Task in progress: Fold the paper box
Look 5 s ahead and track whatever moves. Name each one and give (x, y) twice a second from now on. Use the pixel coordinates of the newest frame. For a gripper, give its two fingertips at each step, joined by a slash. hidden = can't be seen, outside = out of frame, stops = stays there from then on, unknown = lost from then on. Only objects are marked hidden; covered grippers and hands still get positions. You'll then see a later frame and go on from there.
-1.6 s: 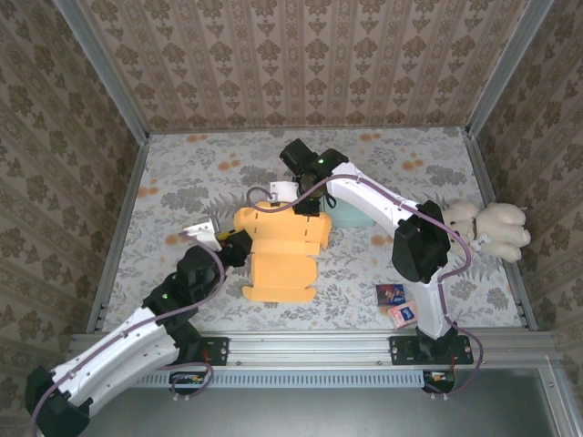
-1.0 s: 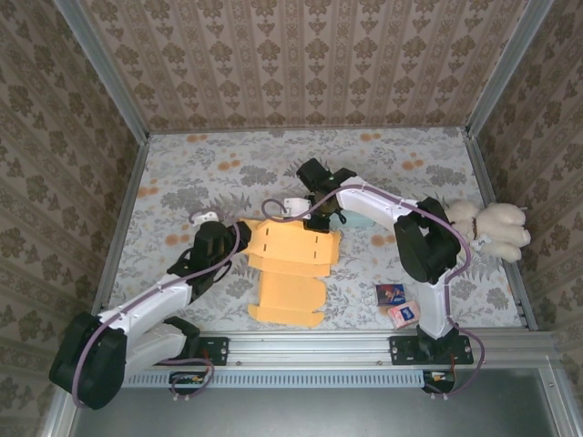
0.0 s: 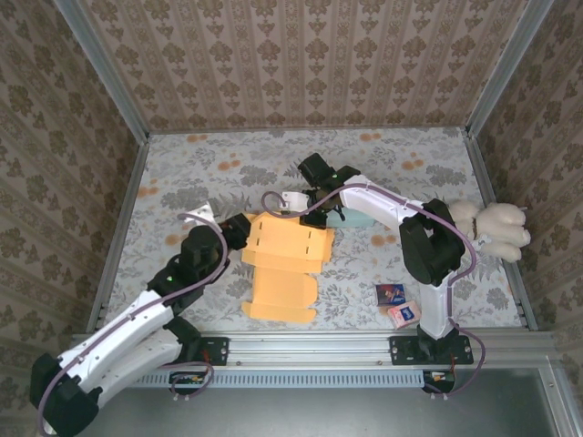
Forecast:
orange paper box: (285, 264) (283, 263) (281, 261) (279, 262) (280, 257) stops
robot's left gripper: (237, 218)/(244, 215) (248, 218)/(256, 215) (250, 216)/(256, 213) (259, 215)/(265, 213) (230, 224)/(237, 221) (232, 235)/(239, 232) (242, 236)/(249, 233) (227, 232)/(234, 228) (233, 238)/(240, 235) (245, 237)/(252, 235) (258, 237)/(265, 234)

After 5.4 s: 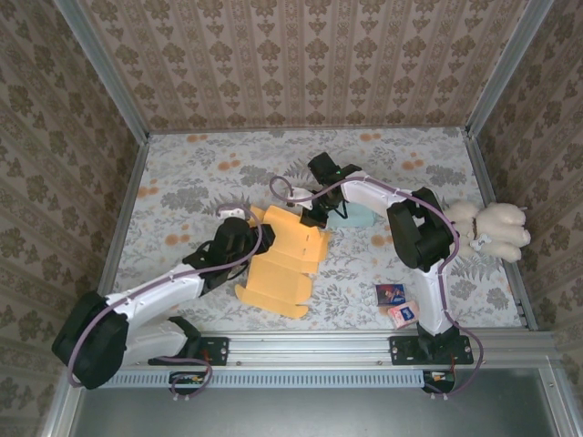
orange paper box: (282, 259) (285, 264) (290, 270) (292, 270) (293, 264) (291, 255) (284, 249) (279, 246) stops
robot's left gripper: (260, 233)/(270, 229) (224, 227)/(237, 221) (214, 250)/(225, 242) (220, 247)/(230, 241) (235, 249)/(244, 245) (233, 246)/(243, 244) (214, 247)/(225, 243) (210, 250)/(221, 247) (204, 254)/(215, 250) (213, 246)/(225, 244) (214, 243)/(226, 241)
robot's right gripper: (301, 223)/(301, 222) (300, 223)/(300, 223) (297, 225)/(297, 224) (298, 224)/(298, 223) (299, 218)/(299, 218) (302, 209)/(302, 209) (287, 200)/(287, 199) (281, 213)/(281, 212) (282, 216)/(282, 216) stops

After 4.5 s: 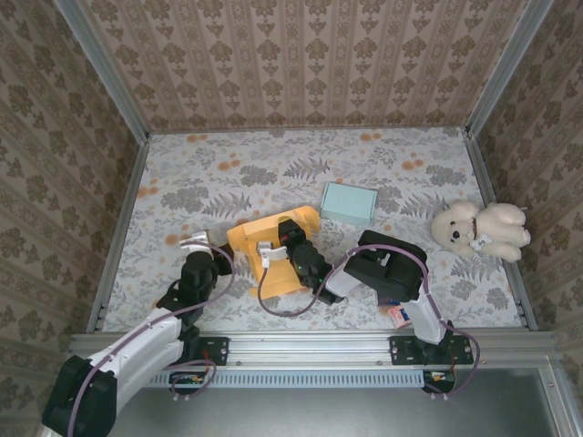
robot's left gripper: (213, 246)/(225, 244) (214, 243)/(226, 241) (224, 244)/(237, 244) (235, 241)/(244, 242) (244, 243)/(252, 245) (244, 244)/(252, 245) (250, 238)/(257, 239) (247, 232)/(248, 232) stops
robot's right gripper: (283, 219)/(283, 219) (283, 219)/(282, 219) (285, 219)/(285, 219) (285, 218)/(285, 218) (286, 218)/(286, 218) (286, 218)/(286, 218) (287, 217)/(287, 217) (287, 217)/(287, 217) (288, 224)/(289, 217) (303, 223)/(309, 212) (326, 216)/(339, 206)

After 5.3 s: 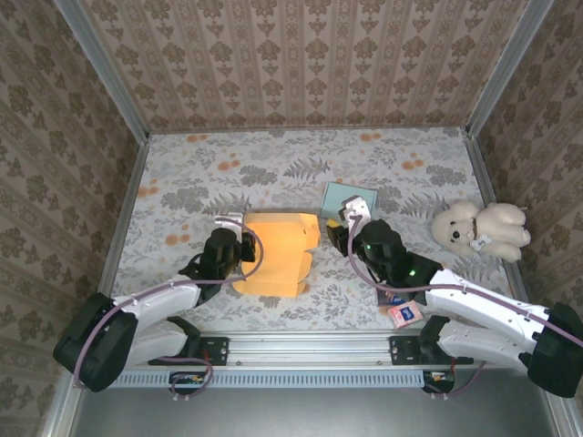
orange paper box: (276, 253) (281, 255) (286, 256) (288, 254) (290, 252) (292, 251) (294, 251) (295, 250) (296, 249) (293, 249) (289, 250)
robot's left gripper: (249, 232)/(250, 232) (255, 238)/(256, 239) (258, 239)/(259, 239) (258, 237)/(258, 237) (263, 235)/(264, 235) (267, 234)/(267, 234) stops
robot's right gripper: (330, 221)/(344, 214) (320, 226)/(336, 219) (322, 225)/(338, 219) (318, 232)/(333, 226) (313, 230)/(328, 224) (306, 225)/(322, 220) (318, 242)/(334, 236) (330, 242)/(346, 239) (338, 244)/(355, 242) (327, 244)/(342, 242) (305, 244)/(320, 241)

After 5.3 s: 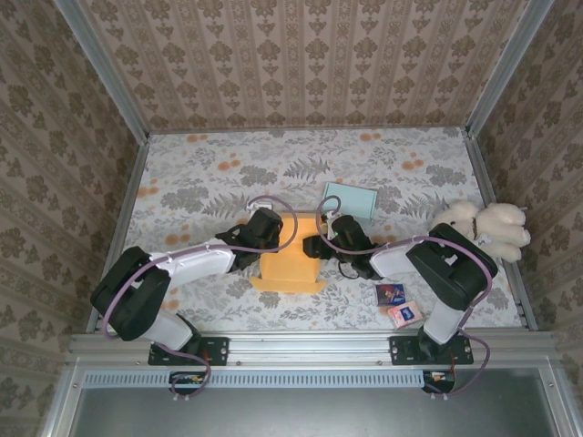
orange paper box: (291, 251) (291, 250) (292, 249) (293, 251) (291, 252) (292, 253) (292, 253) (292, 253) (294, 252) (300, 251) (304, 253)
robot's left gripper: (266, 232)/(267, 232) (267, 231)/(268, 231) (267, 231)/(267, 231) (265, 233)/(266, 233) (265, 234)/(266, 234) (266, 234)/(267, 234) (267, 234)/(267, 235) (267, 235)/(268, 235) (267, 235)/(268, 235) (268, 237)/(269, 237) (266, 244)/(267, 244)
robot's right gripper: (304, 242)/(318, 240) (308, 243)/(323, 240) (320, 240)/(336, 236) (342, 242)/(359, 239) (333, 246)/(348, 241) (327, 244)/(341, 239) (321, 243)/(334, 238) (310, 245)/(321, 240) (310, 242)/(320, 237) (313, 235)/(321, 231) (313, 229)/(319, 227)

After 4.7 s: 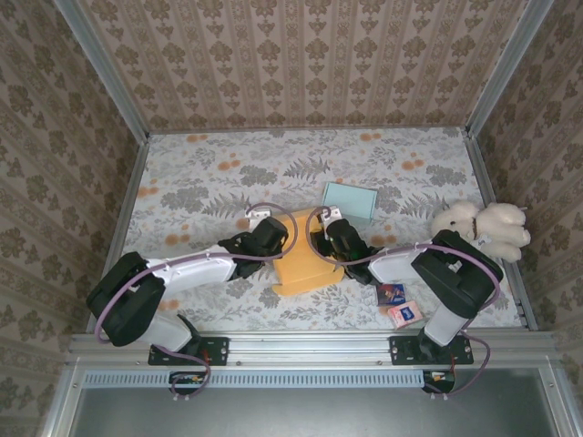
robot's left gripper: (268, 239)/(269, 239) (265, 249)/(266, 248) (264, 253)/(265, 252) (257, 257)/(258, 257) (256, 257)/(257, 257) (254, 257)/(255, 257) (256, 256)/(257, 255) (257, 256)/(257, 255) (255, 257)/(256, 256) (258, 256)/(258, 255) (251, 251)/(251, 251)
robot's right gripper: (314, 232)/(321, 229) (313, 227)/(317, 226) (311, 226)/(314, 225) (301, 231)/(311, 227) (298, 236)/(307, 231) (301, 239)/(309, 235) (306, 235)/(312, 232) (305, 236)/(312, 233) (295, 229)/(303, 225) (295, 221)/(303, 217) (299, 230)/(309, 225)

